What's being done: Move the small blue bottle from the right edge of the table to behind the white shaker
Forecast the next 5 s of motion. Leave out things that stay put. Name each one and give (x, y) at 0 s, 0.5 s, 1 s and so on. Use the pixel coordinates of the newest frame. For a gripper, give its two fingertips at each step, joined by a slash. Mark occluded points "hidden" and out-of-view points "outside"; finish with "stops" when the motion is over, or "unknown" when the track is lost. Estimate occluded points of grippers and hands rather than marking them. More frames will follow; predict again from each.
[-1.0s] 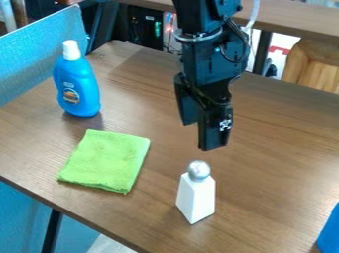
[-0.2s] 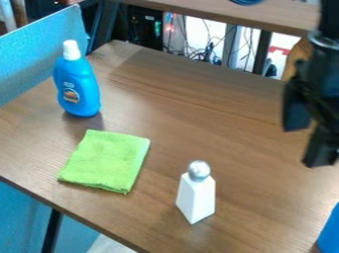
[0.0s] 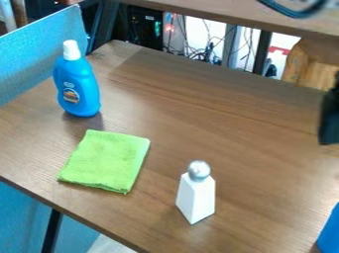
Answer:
small blue bottle: (337, 224) (337, 224) (337, 224) (337, 226) (337, 234) (331, 222) (296, 177) (227, 131) (204, 110) (201, 114) (200, 116)
black robot gripper: (328, 143)/(337, 179) outside outside outside outside outside (286, 153)/(300, 170) (215, 112)/(227, 123) (192, 91)/(204, 100) (187, 88)/(201, 98) (182, 77)/(200, 90)

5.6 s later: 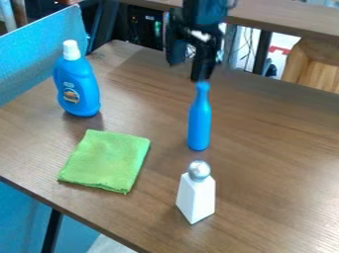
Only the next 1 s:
black robot gripper: (176, 63)/(199, 80) (138, 68)/(162, 89) (93, 87)/(115, 109)

